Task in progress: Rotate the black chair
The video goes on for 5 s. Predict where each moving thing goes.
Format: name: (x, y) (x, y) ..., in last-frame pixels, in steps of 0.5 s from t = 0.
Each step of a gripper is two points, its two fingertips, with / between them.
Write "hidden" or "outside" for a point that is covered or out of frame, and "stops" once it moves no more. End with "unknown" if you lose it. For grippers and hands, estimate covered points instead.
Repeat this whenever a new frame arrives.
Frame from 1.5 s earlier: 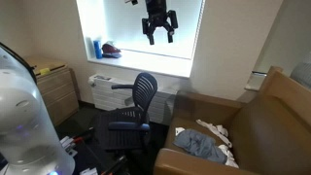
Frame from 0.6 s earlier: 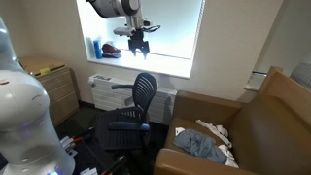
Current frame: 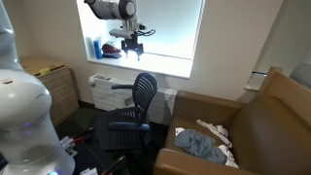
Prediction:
gripper: (139, 60)/(128, 58) (144, 67)/(132, 66) (152, 67)/(141, 65) (165, 70)/(155, 69) (158, 72)/(147, 70) (153, 73)/(142, 70) (151, 76)/(140, 72) (161, 76)/(150, 77) (163, 76)/(151, 77) (162, 78)/(150, 78) (161, 81)/(149, 80)

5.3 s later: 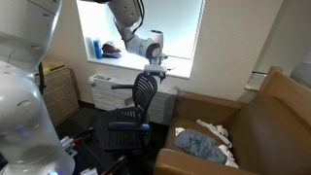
gripper: (160, 82)/(149, 82) (160, 83)/(148, 83) (158, 84)/(150, 83) (158, 83)/(155, 83) (156, 80)/(153, 81) (136, 74)/(134, 74) (142, 69)/(135, 71) (151, 67)/(140, 70) (157, 70)/(146, 72) (159, 71)/(147, 72) (154, 76)/(143, 76)

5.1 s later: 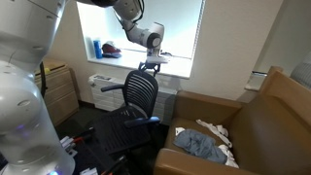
black office chair: (128, 116) (128, 116) (128, 116) (128, 116) (128, 116) (128, 116) (128, 116) (128, 116) (125, 116) (122, 115) (119, 115)
gripper: (154, 76)/(143, 76) (154, 80)/(143, 80) (154, 80)/(143, 81) (161, 74)/(151, 77) (160, 77)/(149, 79) (159, 79)/(148, 81) (157, 83)/(148, 84) (156, 83)/(152, 83) (150, 79)/(147, 80) (121, 66)/(118, 66) (121, 65)/(115, 66)

